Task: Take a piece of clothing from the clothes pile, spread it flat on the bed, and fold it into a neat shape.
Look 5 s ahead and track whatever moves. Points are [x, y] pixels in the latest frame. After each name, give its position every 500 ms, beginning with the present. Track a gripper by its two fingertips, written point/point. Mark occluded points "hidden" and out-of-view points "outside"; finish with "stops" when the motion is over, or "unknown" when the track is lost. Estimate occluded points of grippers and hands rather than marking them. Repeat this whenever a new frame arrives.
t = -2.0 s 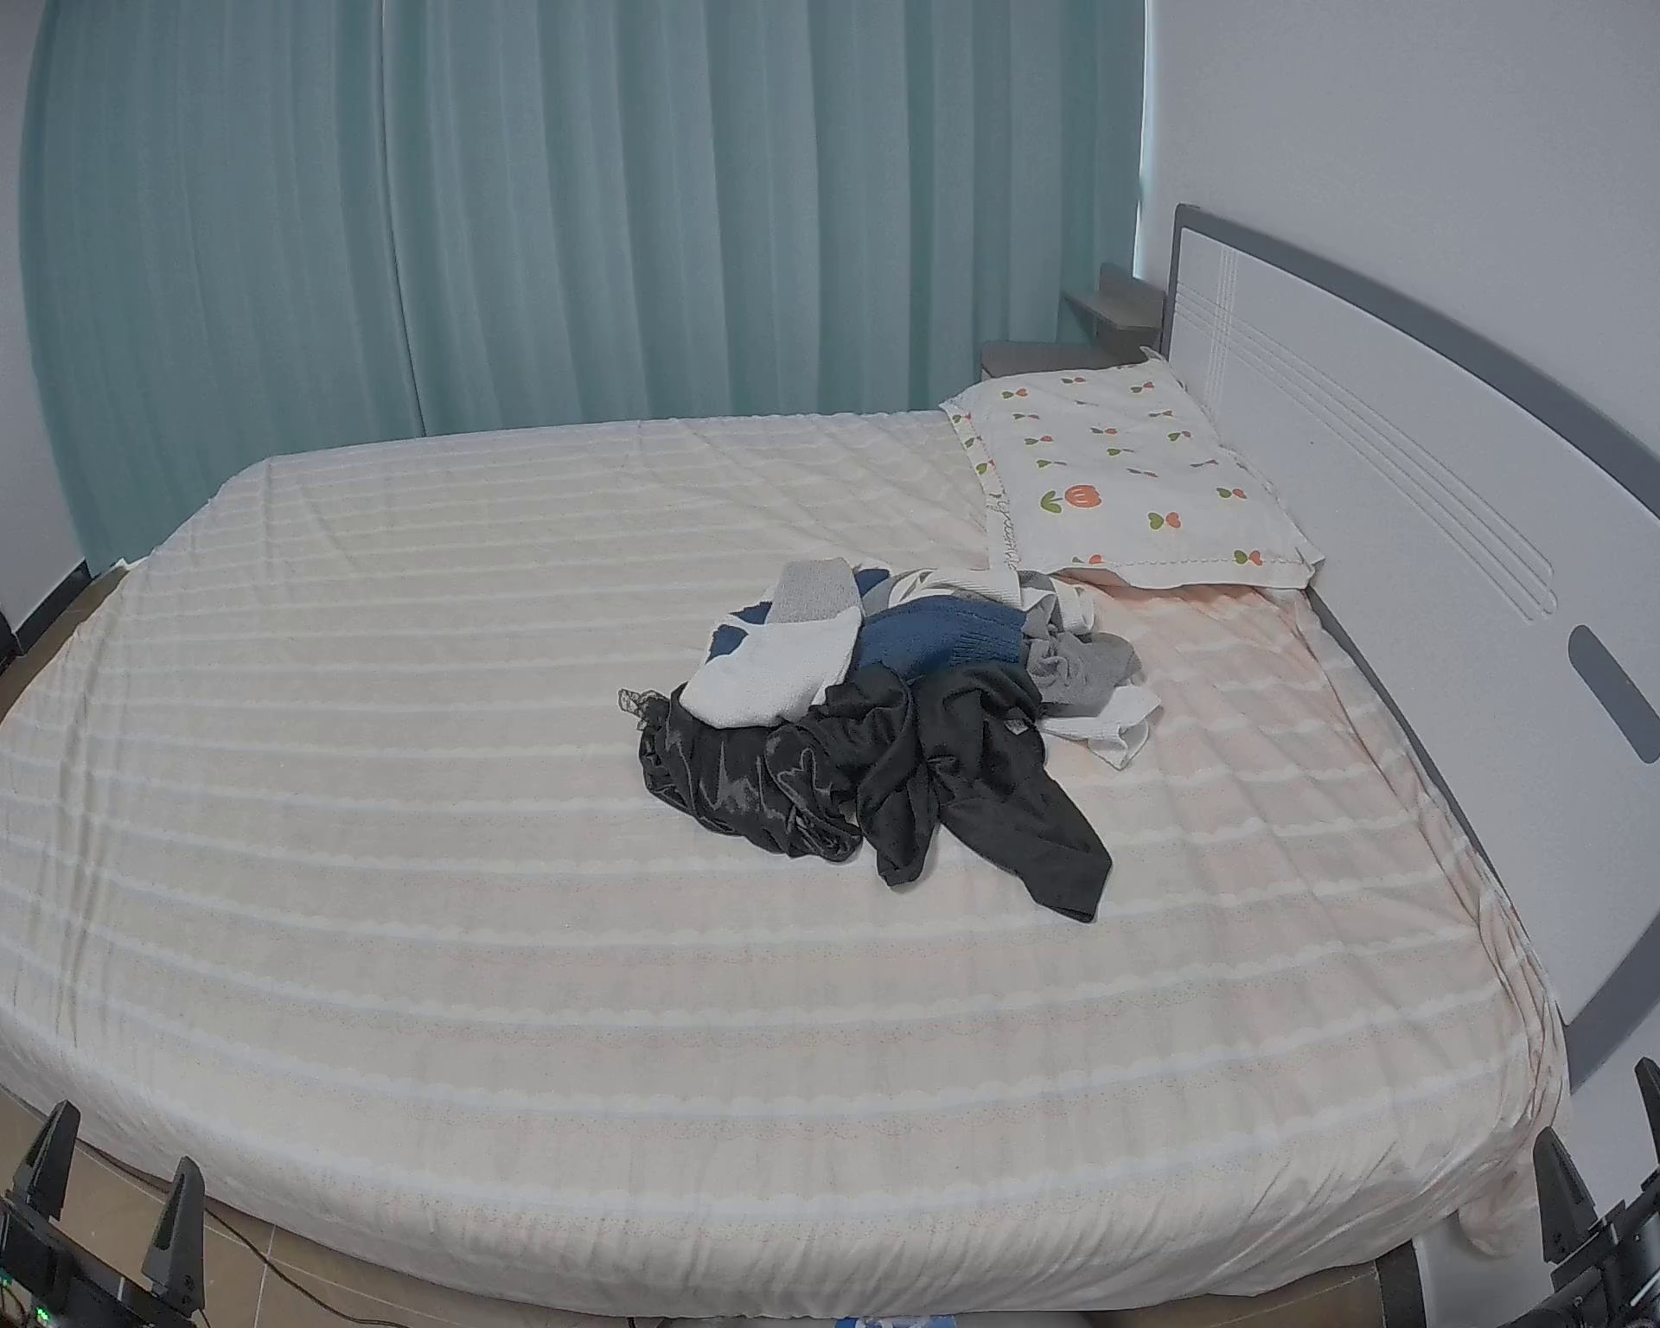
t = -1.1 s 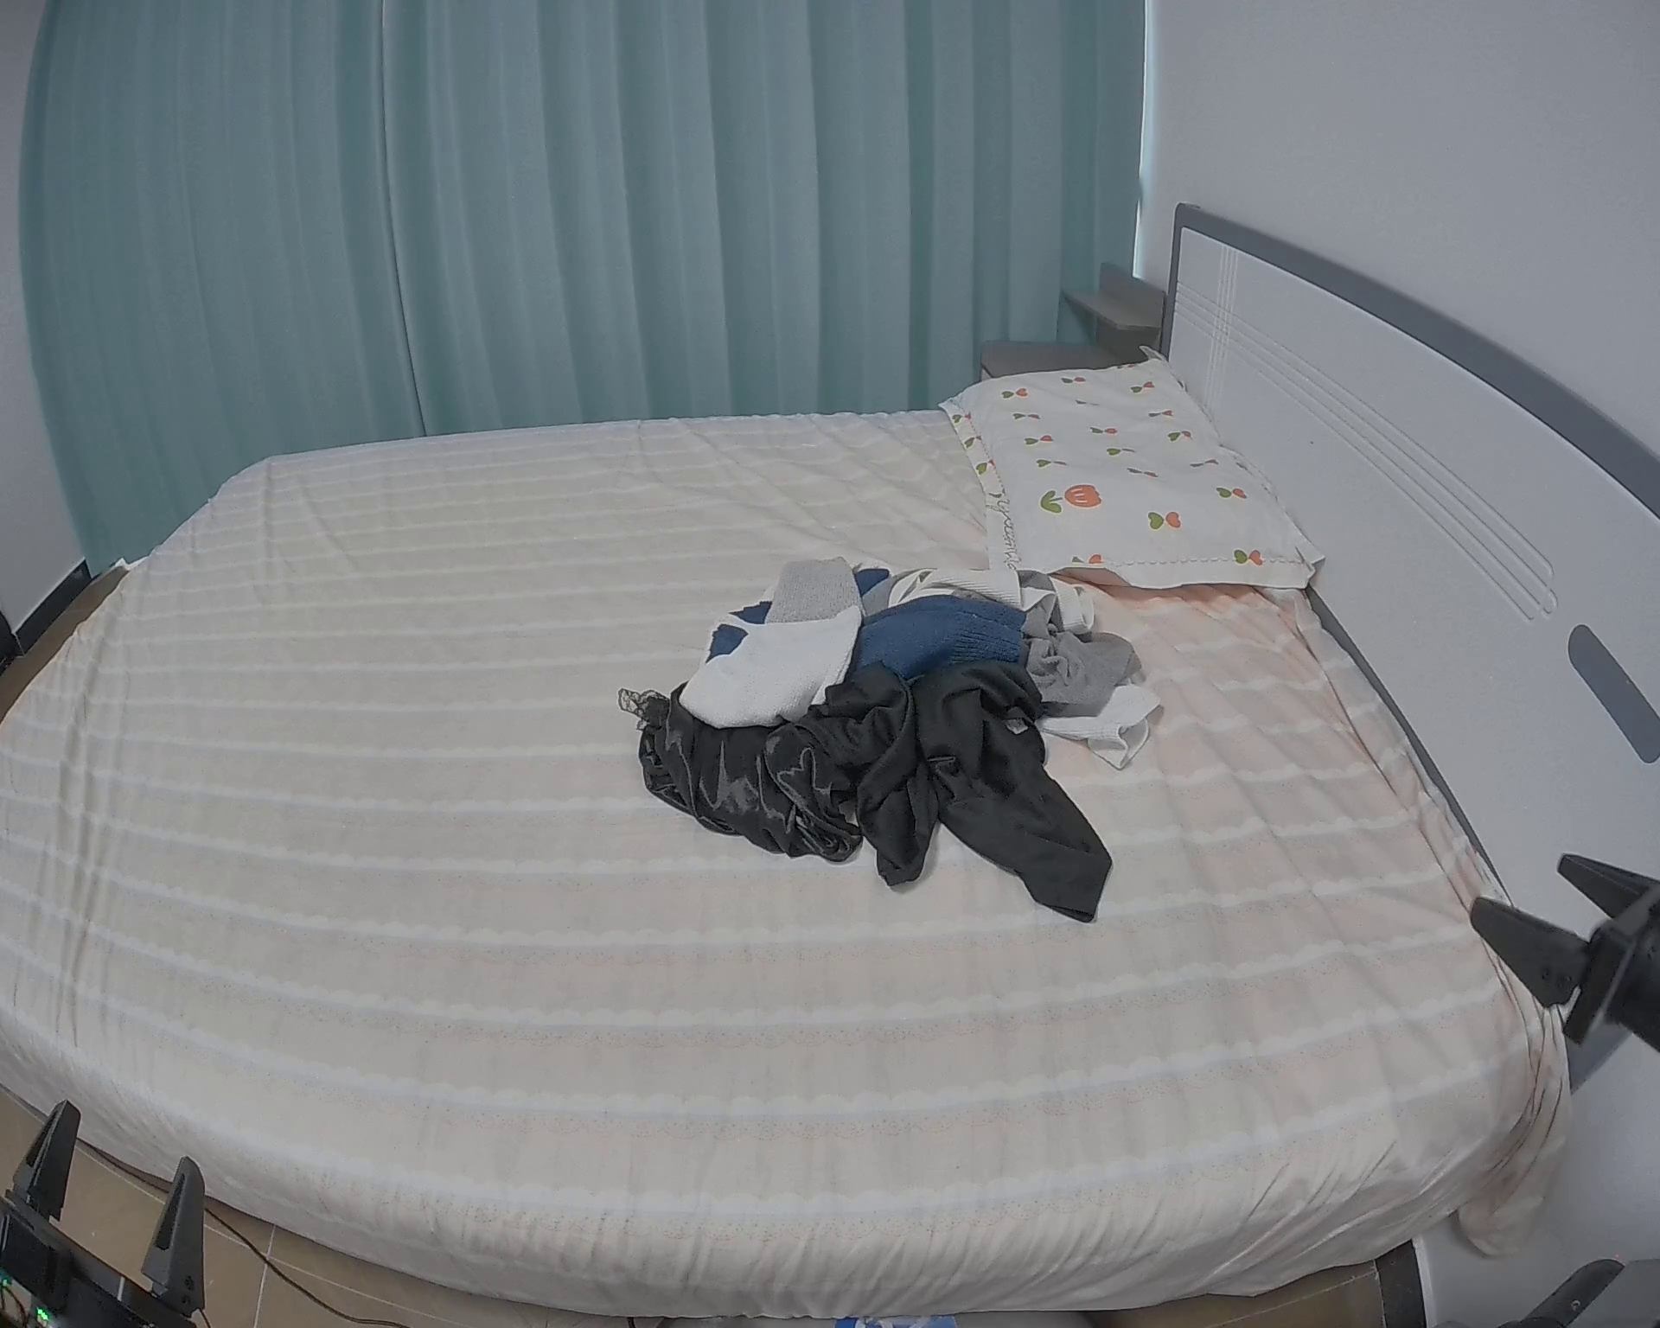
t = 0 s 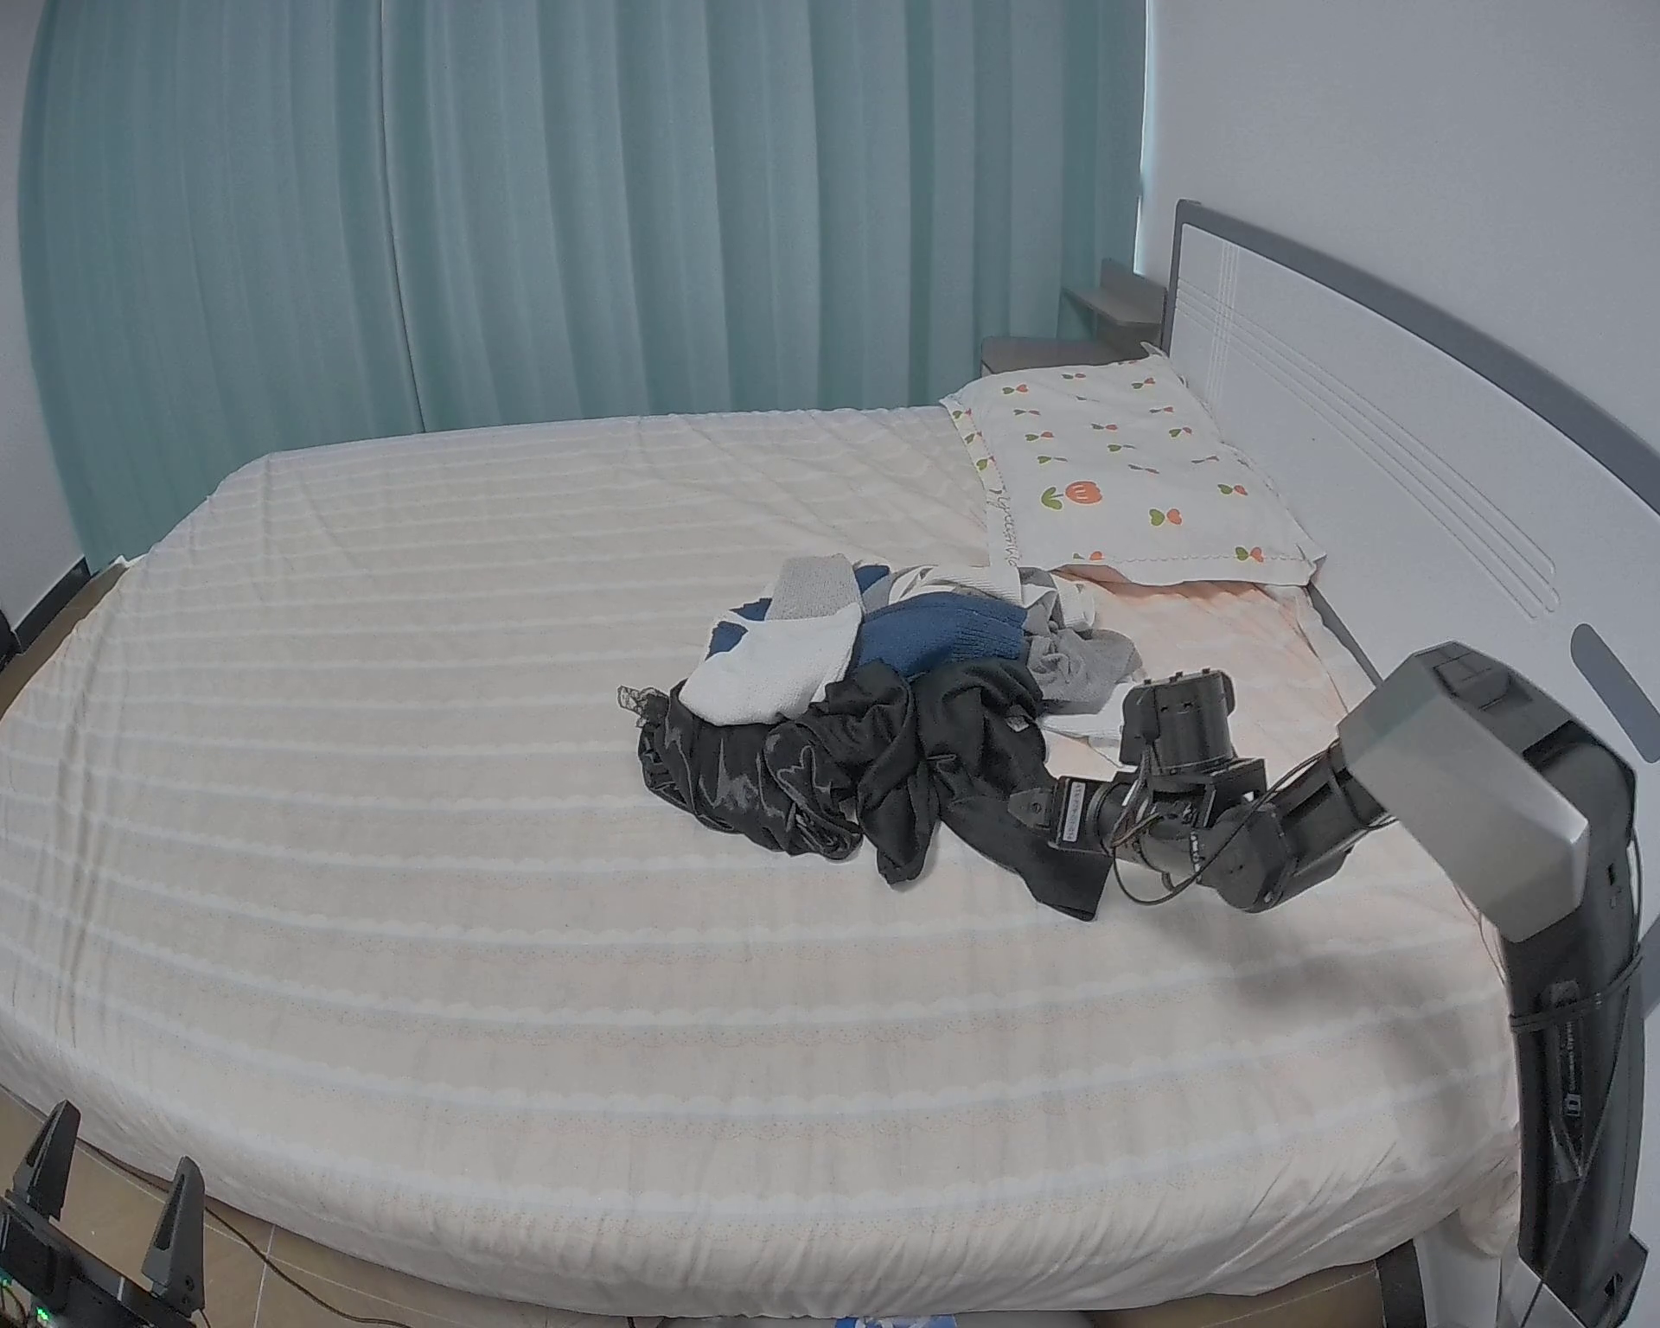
black T-shirt: [954, 770] [954, 770] [954, 770] [959, 778] [976, 805] [992, 835] [1000, 862] [990, 861] [973, 848] [980, 843] [1014, 765]
robot's left gripper: [73, 1107]/[189, 1162] [73, 1107]/[189, 1163] [73, 1107]/[189, 1162] [73, 1107]/[189, 1162] [67, 1099]/[184, 1158] [11, 910]/[95, 955] [359, 890]/[494, 953] [693, 914]/[840, 952] [813, 891]/[948, 911] [820, 848]/[945, 847] [831, 849]/[940, 839]
robot's right gripper: [1021, 792]/[1120, 805] [1020, 831]/[1115, 844] [1045, 837]/[1070, 841] [1073, 846]/[1080, 848] [1105, 920]/[1112, 923] [1107, 949]/[1113, 952] [1062, 963]/[1068, 963] [1027, 886]/[1034, 886] [1024, 800]/[1031, 801] [1023, 718]/[1029, 719] [1072, 479]/[1078, 484]

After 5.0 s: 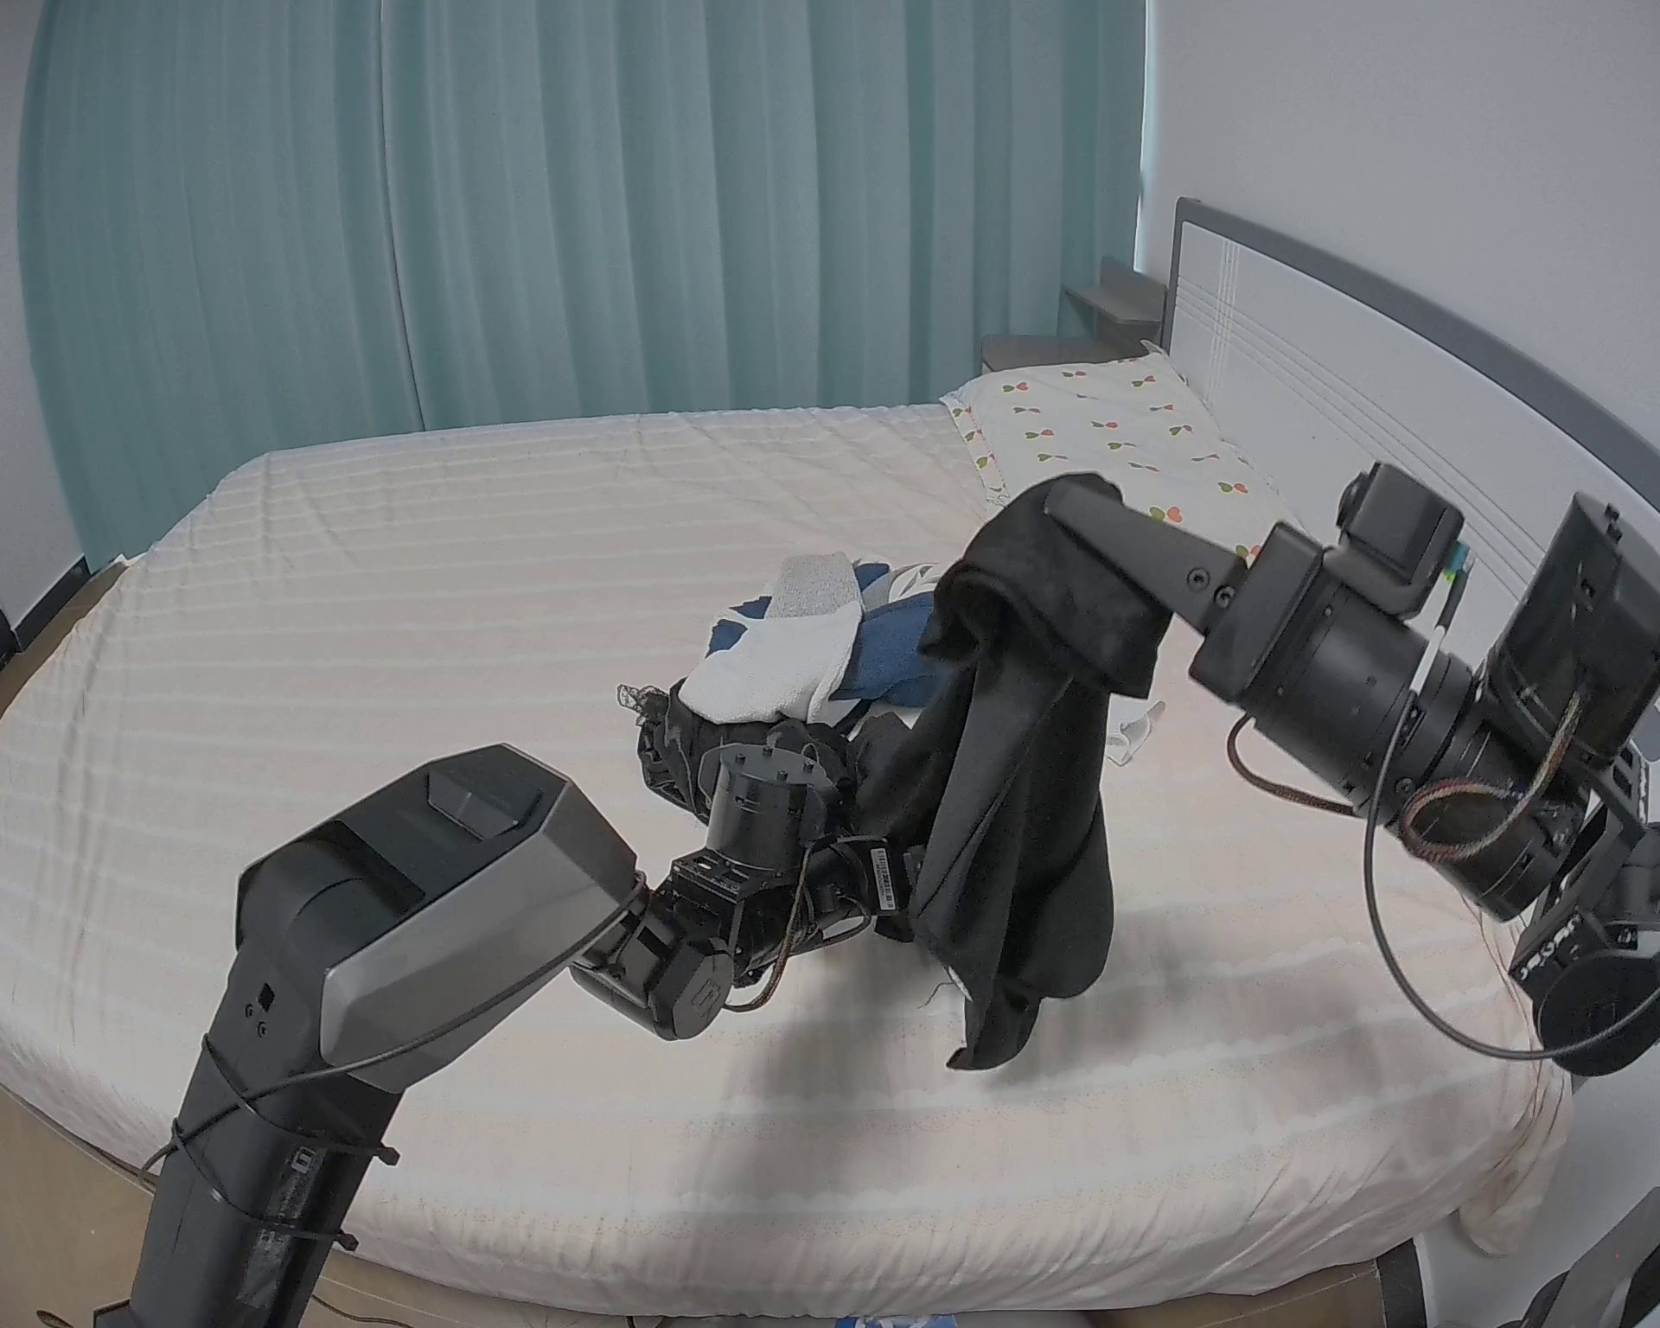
black T-shirt: [1014, 765] [1025, 772] [983, 830] [940, 856] [934, 964] [933, 964] [928, 941] [929, 940] [954, 944] [970, 944] [968, 936]
robot's left gripper: [831, 849]/[940, 839] [839, 888]/[847, 886] [789, 722]/[797, 718] [725, 747]/[734, 742] [770, 899]/[777, 894] [775, 942]/[783, 937] [764, 932]/[771, 926] [740, 891]/[747, 885] [719, 887]/[725, 881] stops
robot's right gripper: [1072, 479]/[1078, 484] [1119, 480]/[1124, 486] [1058, 522]/[1064, 526] [1078, 648]/[1083, 652] [1093, 782]/[1098, 787] [1089, 829]/[1092, 833] [1092, 828]/[1096, 832] [1092, 815]/[1096, 819] [1097, 804]/[1101, 809] [1086, 798]/[1090, 802] [1052, 771]/[1056, 775]

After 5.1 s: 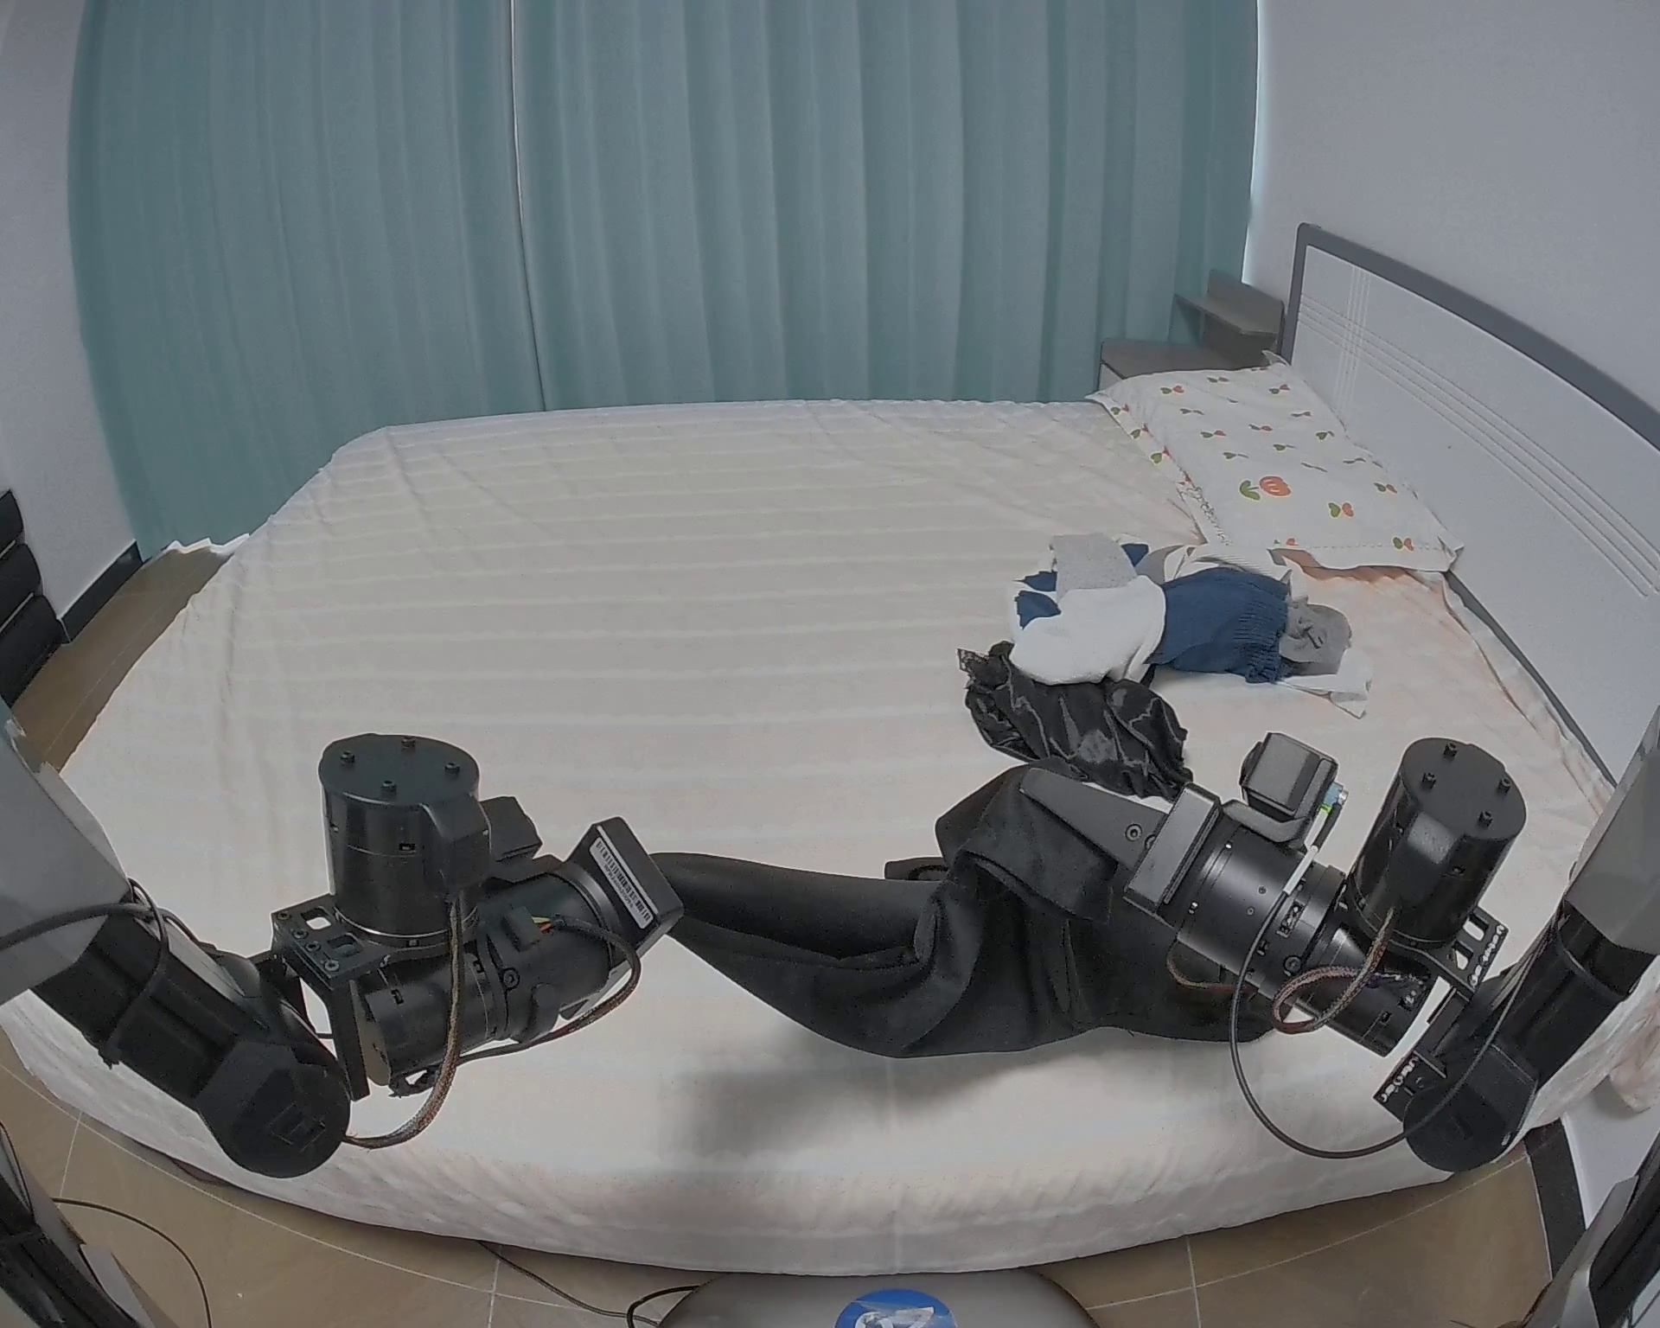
black T-shirt: [967, 934] [961, 938] [954, 942] [996, 975] [999, 973] [977, 793] [947, 739] [929, 814] [927, 874] [921, 911] [920, 934]
robot's left gripper: [709, 874]/[715, 868] [694, 865]/[700, 859] [687, 855]/[693, 848] [687, 858]/[693, 851] [719, 936]/[726, 930] [617, 617]/[622, 607] [623, 512]/[629, 503] [673, 612]/[678, 605] [695, 660]/[705, 647] [653, 720]/[722, 642] [611, 765]/[690, 705]
robot's right gripper: [1039, 768]/[1043, 772] [1005, 781]/[1010, 783] [1000, 766]/[1005, 769] [1073, 809]/[1078, 812] [1167, 831]/[1170, 833] [1384, 438]/[1381, 447] [1268, 270]/[1271, 279] [1164, 440]/[1170, 445] [1136, 532]/[1148, 540] [1097, 656]/[1181, 691] [1136, 724]/[1218, 756]

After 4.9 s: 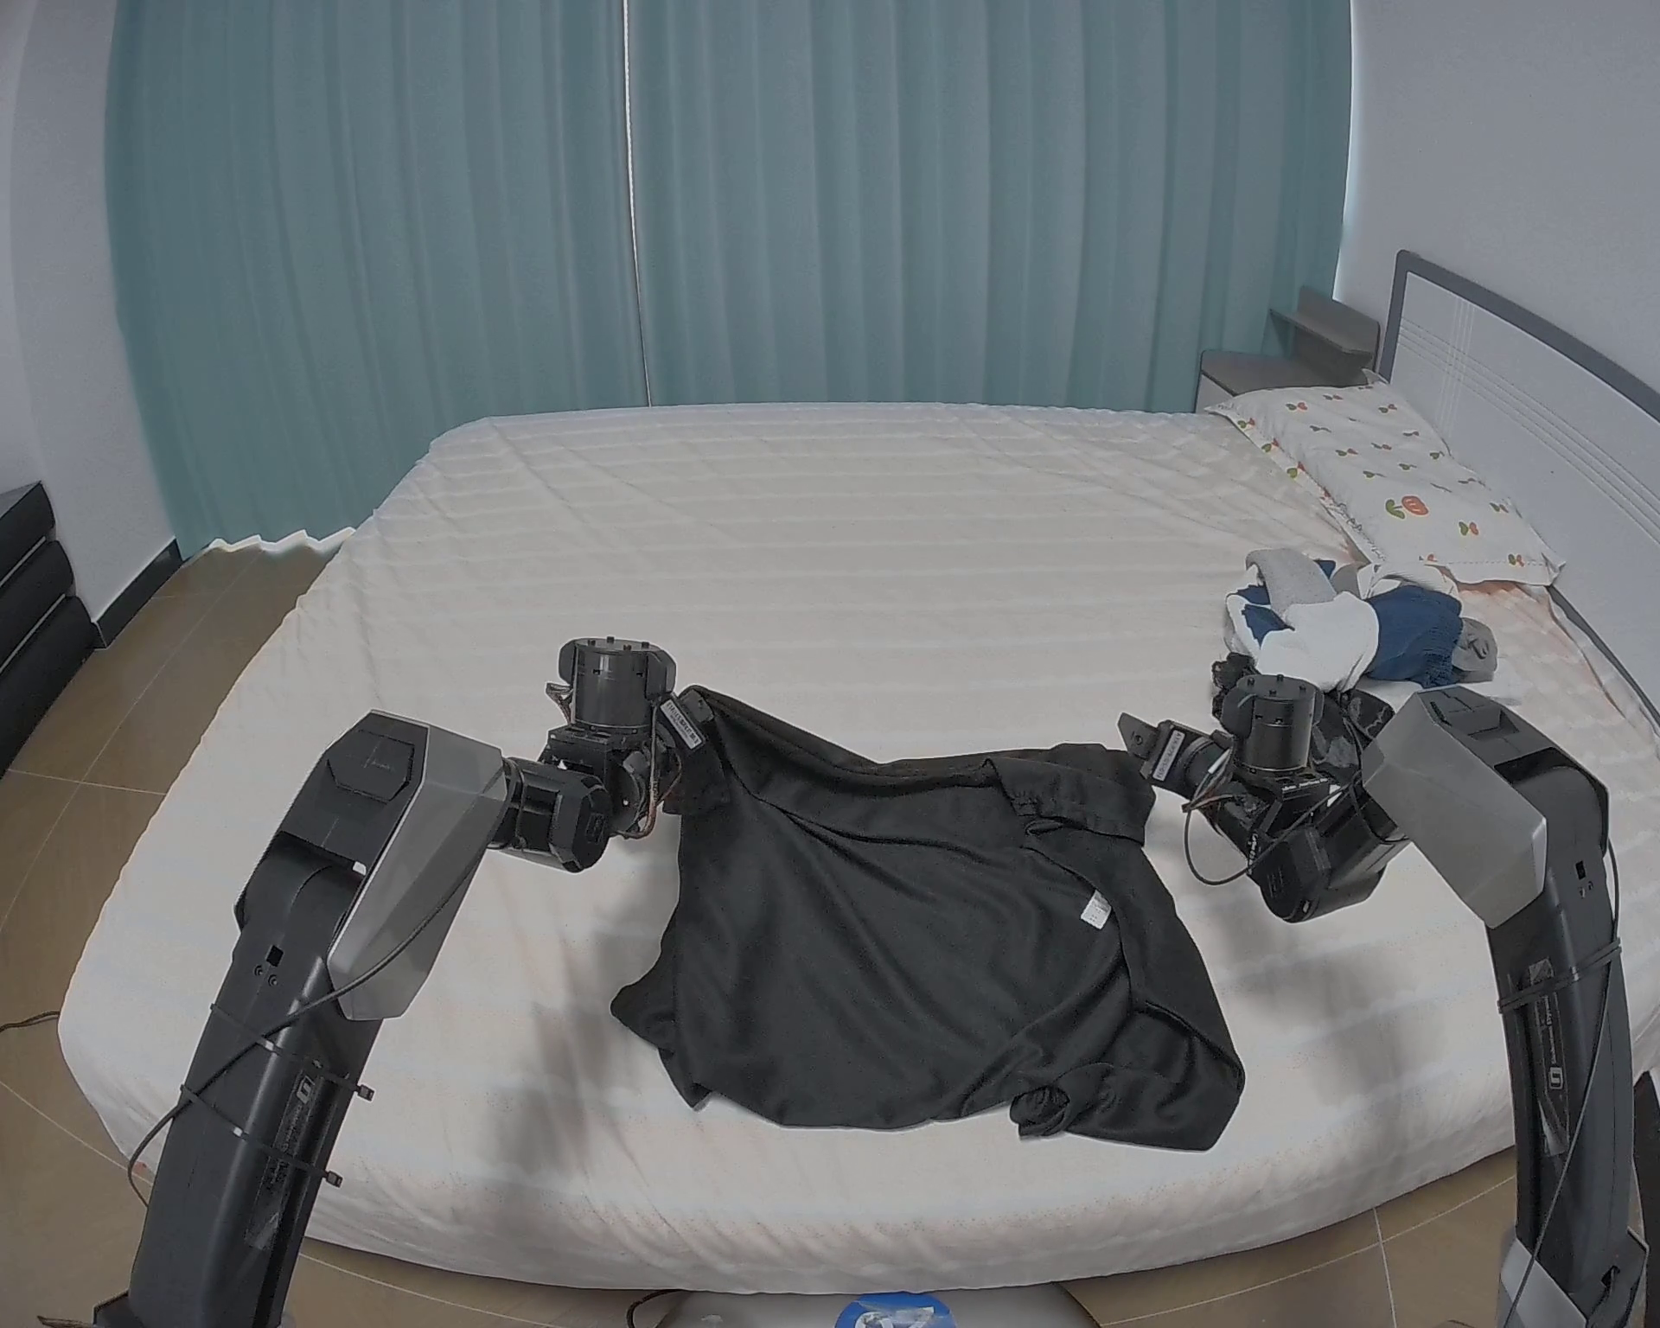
robot's left gripper: [616, 761]/[696, 702] [591, 761]/[667, 695] [573, 760]/[640, 679] [556, 840]/[624, 757] [565, 891]/[630, 802] [572, 900]/[635, 808] [584, 918]/[650, 828] [590, 923]/[654, 833] [587, 930]/[653, 841] [583, 946]/[656, 864] [577, 959]/[652, 878]
robot's right gripper: [1133, 711]/[1215, 743] [1130, 786]/[1213, 813] [1130, 823]/[1214, 848] [1100, 824]/[1189, 846] [1051, 834]/[1149, 842] [1118, 825]/[1124, 826] [1125, 836]/[1160, 842] [1050, 863]/[1152, 858] [1131, 847]/[1137, 847] [1231, 819]/[1236, 820] [1252, 801]/[1307, 836]

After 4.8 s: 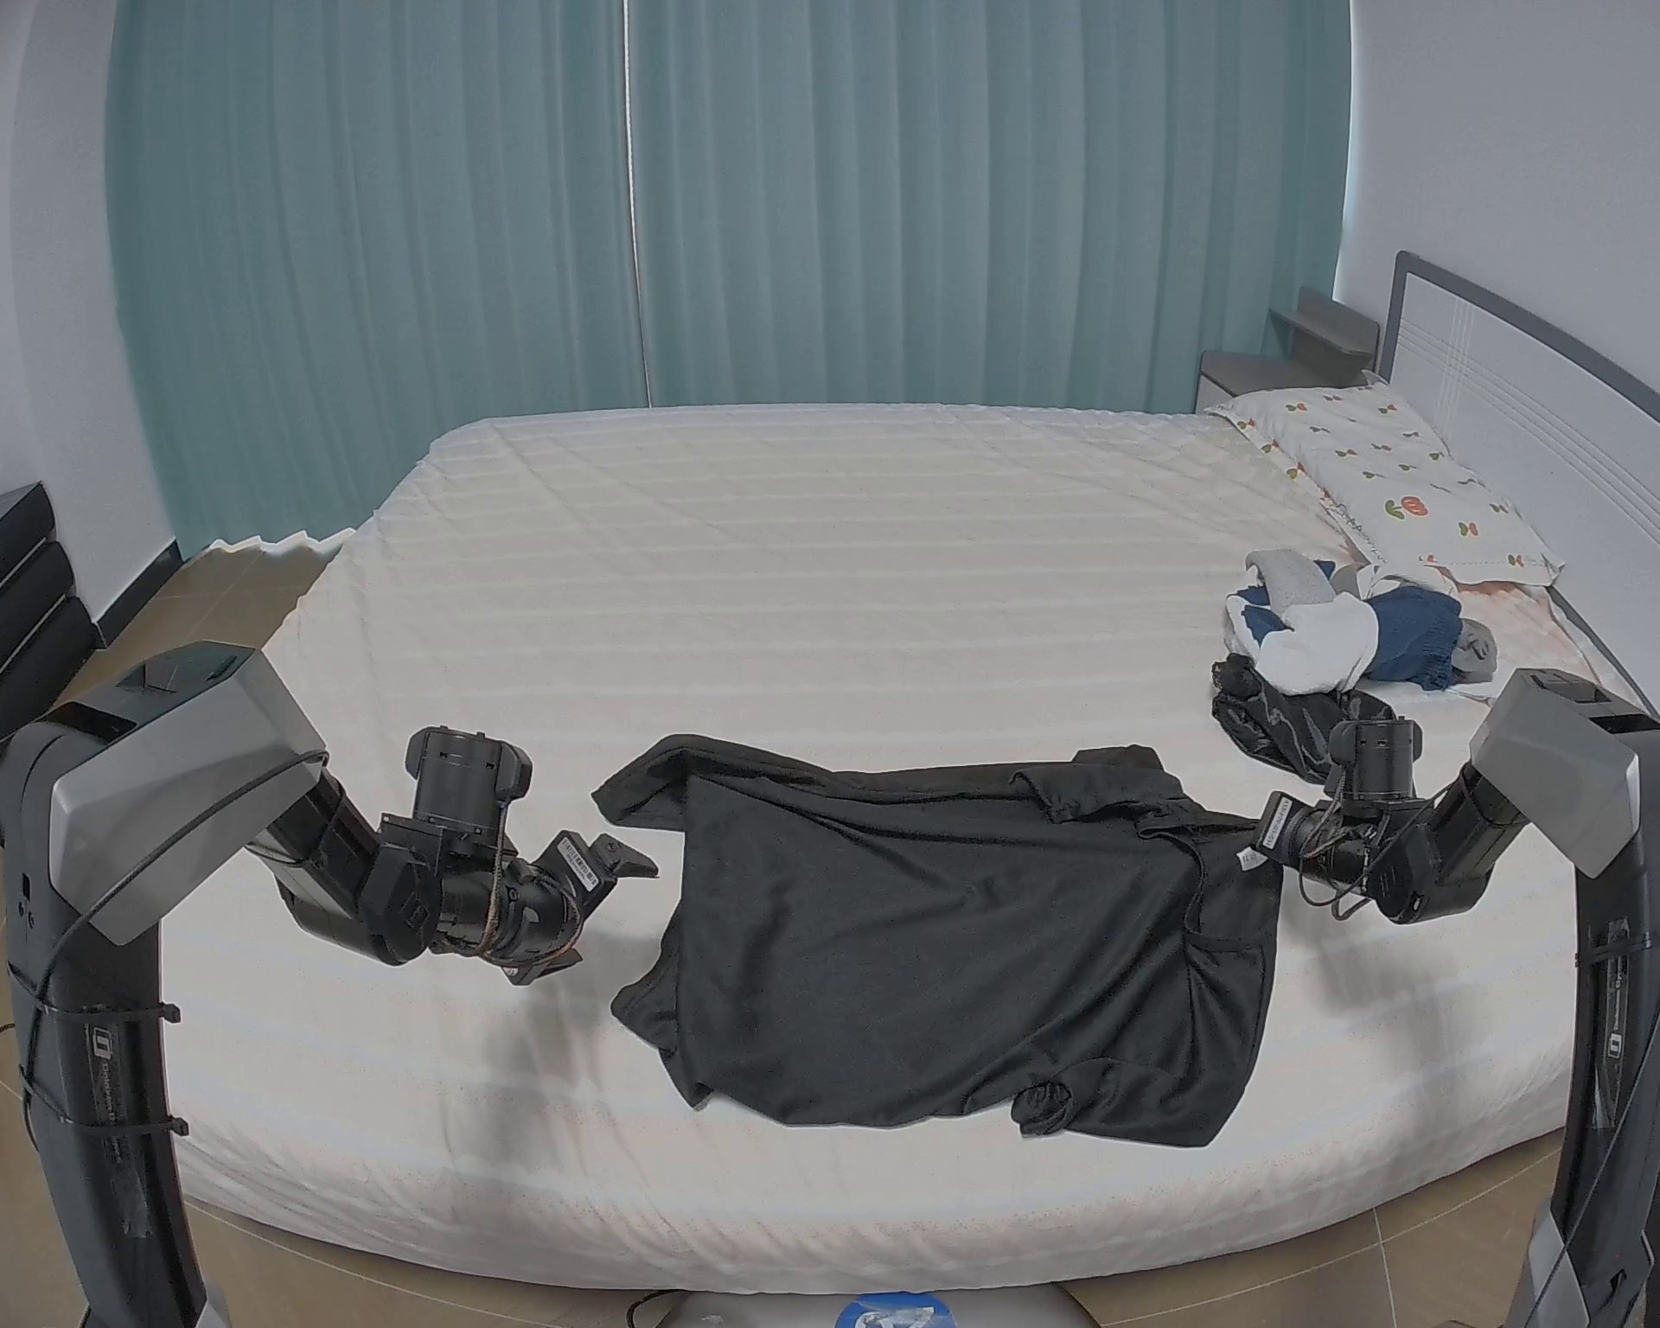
black T-shirt: [939, 939] [939, 939] [939, 939] [940, 939] [928, 941] [911, 947] [905, 951] [905, 950] [903, 948] [894, 934] [887, 923]
robot's left gripper: [581, 951]/[654, 870] [574, 985]/[660, 917] [601, 1008]/[698, 950] [644, 1005]/[651, 1001] [554, 1045]/[560, 1043] [478, 1103]/[484, 1101] [504, 1104]/[510, 1101] [520, 1094]/[526, 1091] [520, 1093]/[525, 1090] [527, 1068]/[532, 1065] [531, 1053]/[536, 1049]
robot's right gripper: [1268, 822]/[1277, 827] [1258, 790]/[1321, 844] [1279, 820]/[1335, 883] [1239, 881]/[1292, 949] [1237, 919]/[1294, 983] [1224, 963]/[1287, 1018] [1202, 993]/[1267, 1047] [1173, 994]/[1240, 1043] [1244, 961]/[1248, 964] [1227, 875]/[1239, 886] [1199, 804]/[1255, 865]

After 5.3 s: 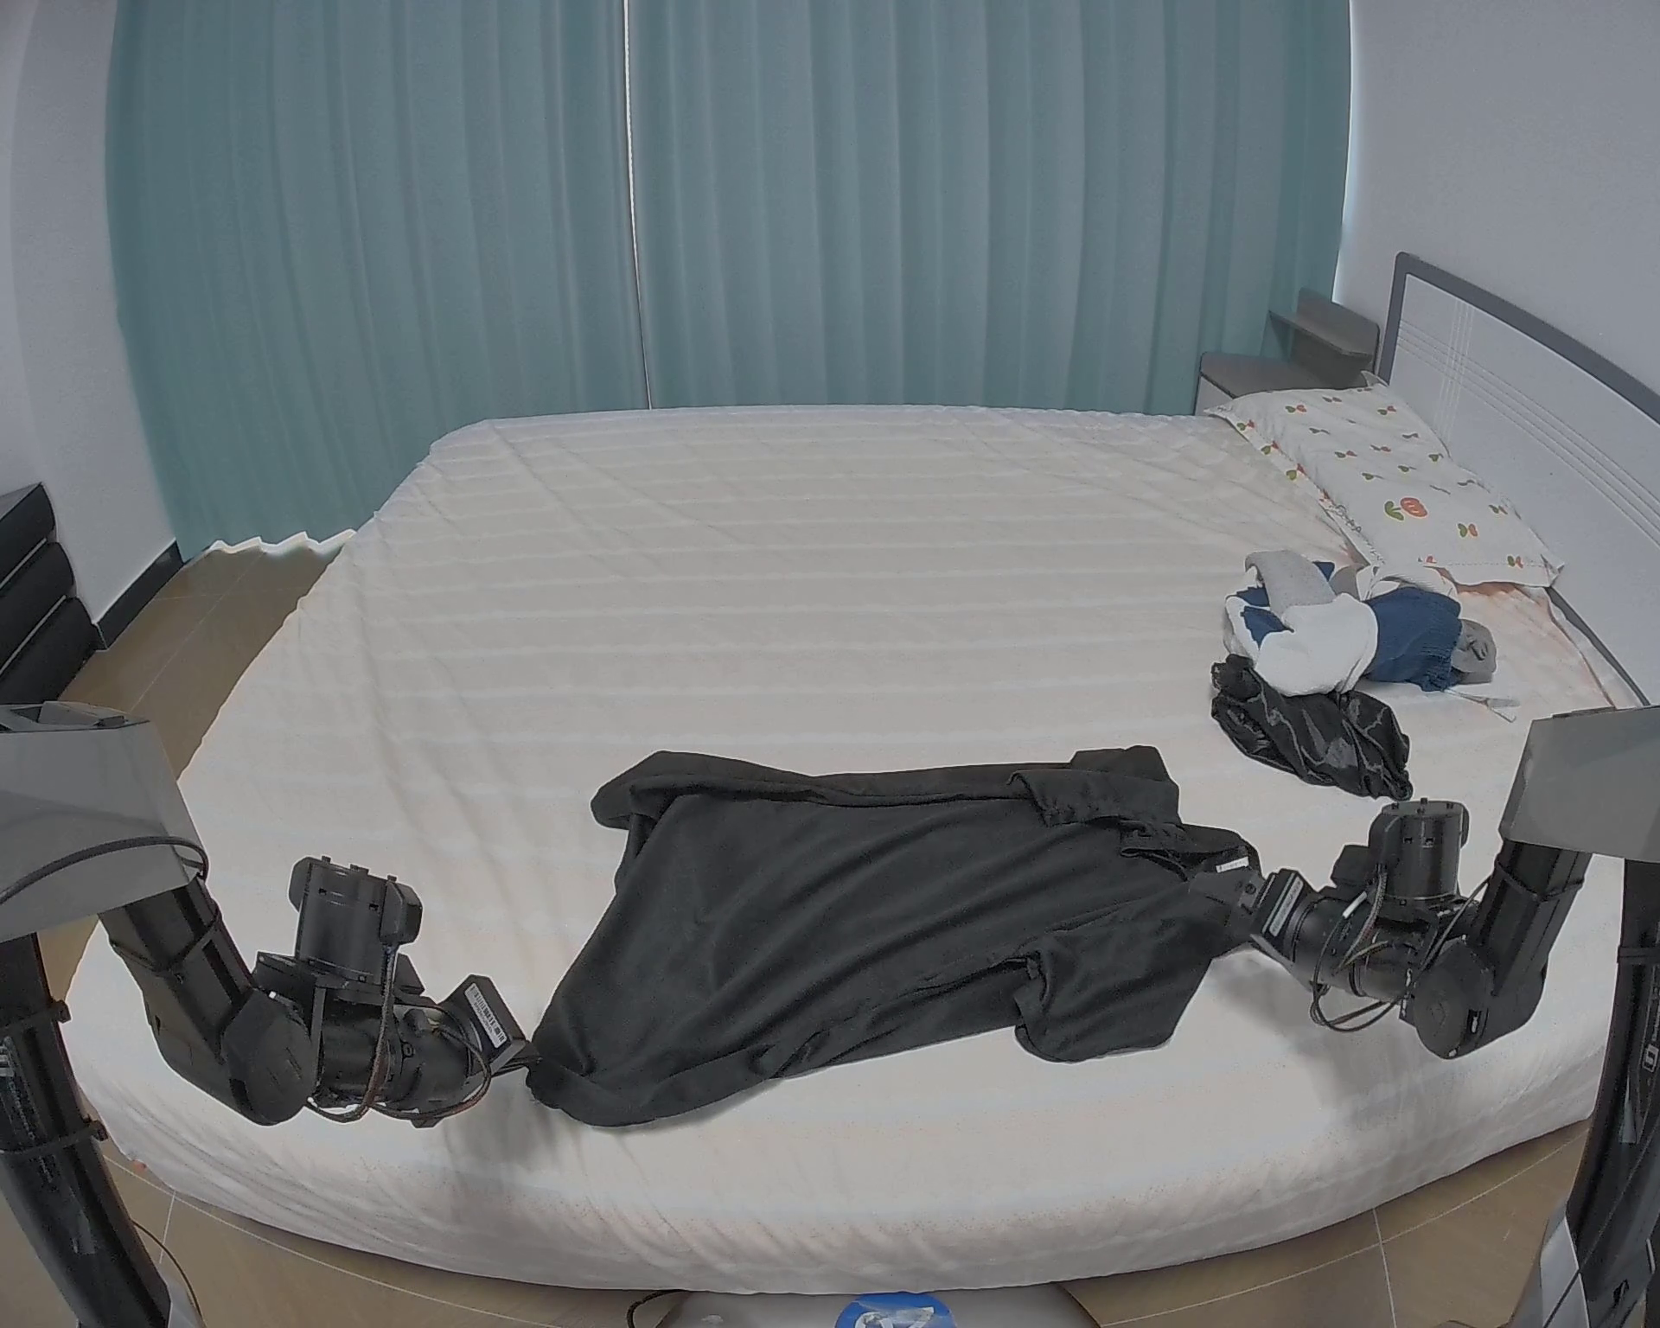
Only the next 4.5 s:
black T-shirt: [887, 923] [890, 923] [890, 925] [898, 942] [912, 969] [923, 993] [919, 1002] [918, 1004] [892, 1002] [859, 1000]
robot's left gripper: [532, 1055]/[536, 1051] [532, 1055]/[537, 1051] [532, 1055]/[537, 1051] [532, 1061]/[537, 1057] [504, 1145]/[510, 1144] [496, 1197]/[502, 1196] [473, 1209]/[558, 1203] [455, 1124]/[561, 1079] [474, 1118]/[575, 1063] [484, 1132]/[587, 1080]
robot's right gripper: [1197, 875]/[1256, 932] [1115, 974]/[1188, 1015] [1117, 995]/[1157, 1012] [1224, 1029]/[1228, 1031] [1315, 1073]/[1319, 1074] [1339, 1126]/[1344, 1126] [1311, 1130]/[1353, 1131] [1330, 953]/[1388, 1012] [1316, 899]/[1339, 990] [1311, 923]/[1335, 1014]

